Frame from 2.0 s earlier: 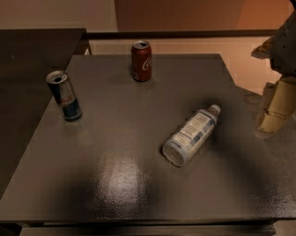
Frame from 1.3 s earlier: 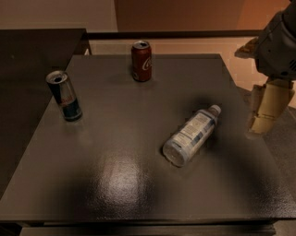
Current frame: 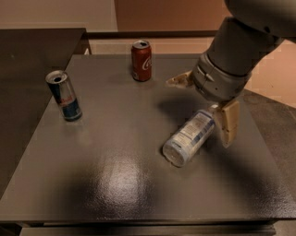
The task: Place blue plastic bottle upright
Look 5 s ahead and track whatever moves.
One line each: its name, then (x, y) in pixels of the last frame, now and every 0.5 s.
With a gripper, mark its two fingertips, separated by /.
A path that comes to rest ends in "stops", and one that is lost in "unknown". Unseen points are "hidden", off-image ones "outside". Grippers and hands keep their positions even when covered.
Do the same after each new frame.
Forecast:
clear plastic bottle with blue and white label: (191, 136) (191, 136) (191, 136) (190, 135) (188, 132) (190, 126) (187, 110) (184, 87) (182, 71) (184, 68) (186, 66)
robot gripper: (166, 83)/(226, 147) (161, 97)/(227, 147) (160, 105)/(230, 145) (170, 112)/(221, 139) (181, 116)/(209, 132) (184, 109)/(211, 124) (182, 93)/(208, 109) (177, 69)/(203, 86) (175, 49)/(201, 68) (176, 47)/(202, 65) (177, 46)/(203, 63)

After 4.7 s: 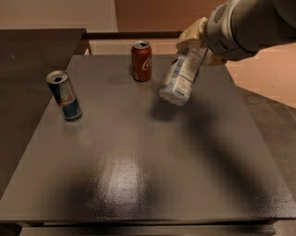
clear plastic bottle with blue and white label: (185, 67) (186, 65) (188, 63) (194, 53) (200, 51) (208, 60) (212, 65) (213, 69) (213, 71) (214, 74) (214, 76)
robot gripper: (177, 47)/(202, 65) (177, 45)/(203, 62) (178, 44)/(203, 59) (186, 34)/(209, 50) (193, 32)/(214, 46) (200, 44)/(218, 47) (202, 57)/(222, 51) (201, 67)/(225, 55) (200, 73)/(226, 56) (200, 76)/(226, 60) (201, 77)/(227, 63)

